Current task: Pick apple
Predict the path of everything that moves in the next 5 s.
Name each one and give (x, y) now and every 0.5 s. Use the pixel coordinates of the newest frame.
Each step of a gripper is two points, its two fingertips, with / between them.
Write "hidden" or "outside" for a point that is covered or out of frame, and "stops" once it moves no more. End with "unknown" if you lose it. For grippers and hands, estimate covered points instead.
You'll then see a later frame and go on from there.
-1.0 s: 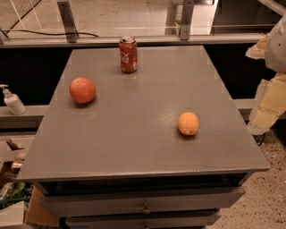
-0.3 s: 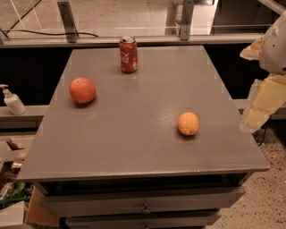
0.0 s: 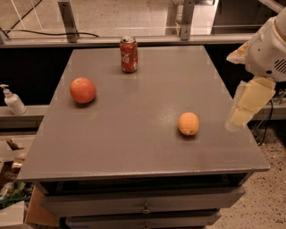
robot gripper: (231, 127)/(228, 59) (206, 125)/(207, 64) (180, 119)/(184, 67) (163, 117)/(166, 66) (147, 114)/(149, 66) (132, 116)/(135, 67) (114, 116)/(118, 66) (98, 115)/(104, 65) (85, 114)/(94, 67) (77, 112)/(88, 71) (74, 105)/(85, 74)

